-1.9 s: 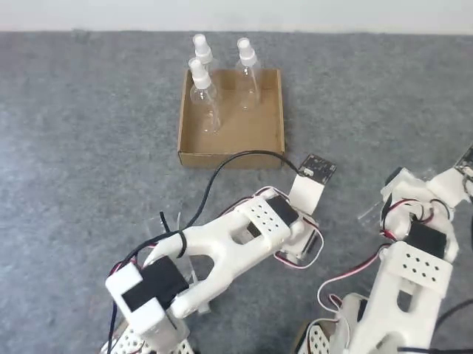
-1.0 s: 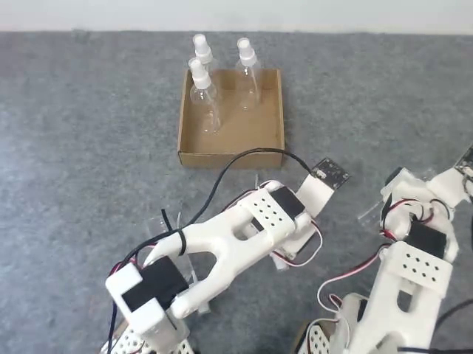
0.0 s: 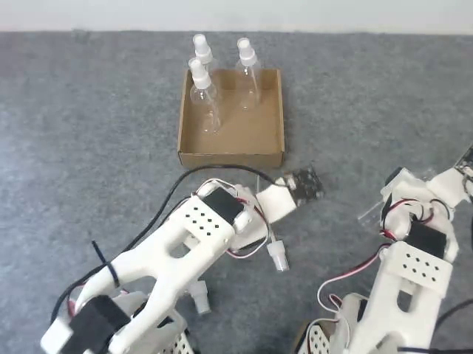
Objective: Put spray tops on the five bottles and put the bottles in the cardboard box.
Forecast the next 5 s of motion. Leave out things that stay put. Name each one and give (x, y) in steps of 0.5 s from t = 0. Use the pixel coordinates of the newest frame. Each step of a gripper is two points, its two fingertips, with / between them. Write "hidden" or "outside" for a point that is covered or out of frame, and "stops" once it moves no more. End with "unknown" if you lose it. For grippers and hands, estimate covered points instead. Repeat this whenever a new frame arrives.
white spray top with tube: (273, 237) (273, 237) (273, 237) (274, 237) (282, 237) (284, 234) (283, 228) (282, 224) (282, 223) hidden (281, 226)
clear plastic bottle: (397, 198) (412, 206) (423, 210) stops
left gripper: (234, 206)/(246, 228) (242, 211)/(242, 240) (259, 212)/(248, 245) (278, 222)/(265, 249) (281, 223)/(273, 244) (270, 218)/(266, 237) (250, 208)/(250, 227) (247, 202)/(250, 225) (268, 203)/(271, 233) (281, 208)/(285, 239) (289, 213)/(292, 243)
right gripper: (387, 181)/(407, 207) (405, 188)/(423, 216) (415, 192)/(432, 221) stops

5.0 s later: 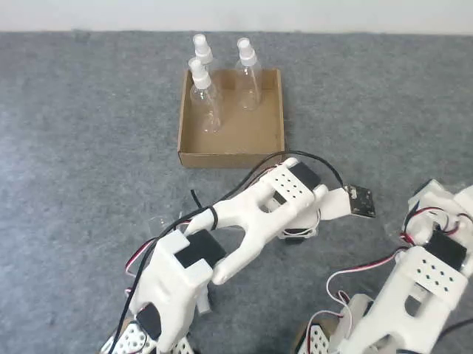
white spray top with tube: (281, 226) hidden hidden (282, 226) (256, 210) hidden (242, 204) (234, 173) (209, 154) (183, 135) (183, 124)
clear plastic bottle: (424, 211) (424, 211) (424, 211) (424, 211) (421, 210) (409, 205) (395, 201) (384, 195) (353, 195) (321, 196) (298, 204)
left gripper: (289, 213)/(292, 243) (291, 214)/(296, 244) (295, 220)/(297, 233) (295, 222)/(297, 235) (274, 201)/(280, 213) (262, 181)/(271, 192) (250, 170)/(262, 178) (231, 147)/(252, 153) (199, 132)/(219, 133) (167, 117)/(187, 113) (165, 107)/(186, 100)
right gripper: (417, 192)/(434, 221) (417, 192)/(434, 221) (417, 192)/(434, 221) (417, 192)/(434, 221) (414, 191)/(432, 220) (400, 185)/(421, 210) (384, 181)/(410, 202) (377, 167)/(409, 183) (338, 173)/(371, 177) (299, 178)/(333, 171) (273, 189)/(303, 176)

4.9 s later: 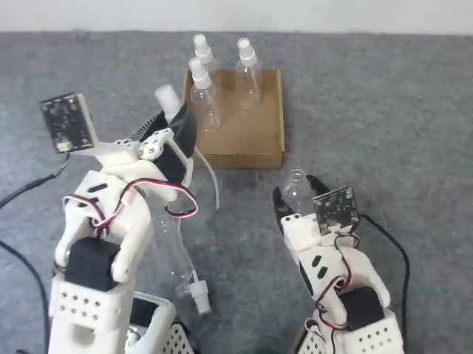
white spray top with tube: (183, 125) (183, 119) (196, 119) (212, 120) (216, 122) (227, 131) (246, 147) (256, 157) (264, 166) (273, 175) (278, 181)
clear plastic bottle: (302, 203) (283, 210) (276, 213) (273, 214) (273, 214) (273, 214) (275, 212) (281, 208) (284, 208) (287, 207) (288, 207)
left gripper: (166, 108)/(186, 102) (164, 103)/(186, 93) (176, 103)/(199, 93) (192, 104)/(215, 94) (195, 106)/(218, 97) (208, 117)/(232, 110) (231, 132)/(255, 129) (242, 139)/(266, 139) (248, 150)/(274, 155) (254, 161)/(281, 171) (260, 168)/(286, 181)
right gripper: (277, 187)/(307, 175) (257, 199)/(284, 182) (251, 203)/(277, 184) (249, 205)/(275, 185) (248, 205)/(274, 185) (248, 205)/(274, 185) (250, 204)/(277, 184) (256, 200)/(282, 180) (259, 198)/(286, 179) (261, 196)/(289, 178) (263, 195)/(291, 177)

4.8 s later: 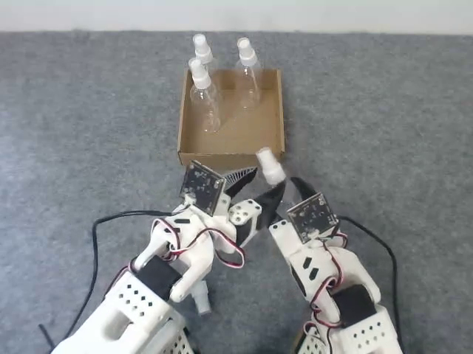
white spray top with tube: (278, 181) (278, 183) (278, 185) (279, 187) (282, 185) (288, 183) (291, 181) (293, 178) (291, 180) (285, 179) (266, 172)
clear plastic bottle: (288, 207) (287, 208) (286, 208) (285, 209) (287, 207) (291, 204) (294, 202) (297, 201) (295, 202) (289, 202) (272, 195)
left gripper: (258, 167)/(286, 181) (263, 168)/(287, 180) (267, 168)/(287, 180) (272, 168)/(287, 180) (272, 175)/(292, 191) (255, 164)/(279, 180) (205, 158)/(231, 166) (148, 153)/(175, 152) (139, 153)/(166, 150) (132, 153)/(158, 148) (131, 153)/(157, 148)
right gripper: (263, 195)/(291, 177) (262, 196)/(290, 178) (262, 197)/(289, 179) (261, 198)/(287, 180) (265, 195)/(292, 179) (270, 193)/(299, 177) (272, 190)/(302, 175) (274, 186)/(304, 172) (272, 187)/(300, 172) (266, 186)/(294, 171) (246, 181)/(277, 163)

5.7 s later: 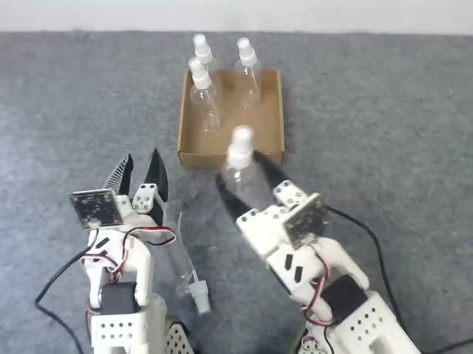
white spray top with tube: (241, 162) (198, 197) (191, 205) (200, 212) (203, 206) (236, 161) (242, 129) (249, 97) (246, 80) (245, 79) (249, 83)
clear plastic bottle: (247, 186) (208, 218) (203, 223) (204, 225) (208, 218) (234, 177) (238, 147) (243, 116) (240, 100) (241, 99) (246, 103)
left gripper: (129, 153)/(156, 148) (125, 145)/(152, 138) (127, 143)/(154, 136) (155, 150)/(183, 149) (104, 152)/(130, 142) (93, 153)/(119, 142) stops
right gripper: (219, 173)/(253, 151) (181, 212)/(205, 183) (177, 223)/(197, 192) (178, 223)/(202, 191) (182, 214)/(207, 184) (208, 169)/(246, 150) (216, 137)/(253, 121) (223, 105)/(260, 93) (223, 88)/(258, 78) (224, 87)/(258, 79) (229, 90)/(261, 83)

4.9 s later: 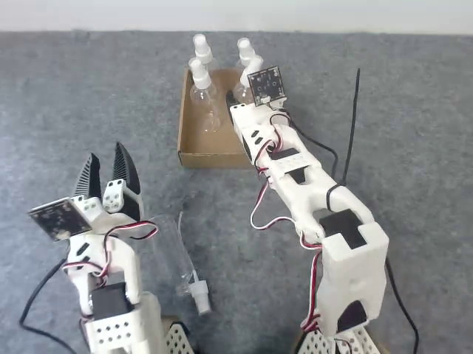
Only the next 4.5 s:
left gripper: (92, 153)/(117, 141) (92, 153)/(117, 141) (92, 153)/(117, 141) (92, 153)/(117, 141) (92, 153)/(117, 141) (86, 154)/(112, 142) (79, 156)/(104, 143) (62, 163)/(86, 147) (46, 170)/(68, 152) (30, 178)/(50, 158)
right gripper: (229, 90)/(261, 83) (229, 91)/(262, 84) (228, 91)/(264, 84) (227, 92)/(266, 85) (229, 98)/(269, 89) (232, 106)/(272, 94) (237, 105)/(278, 95) (235, 120)/(276, 109) (210, 162)/(245, 141) (184, 204)/(215, 174)

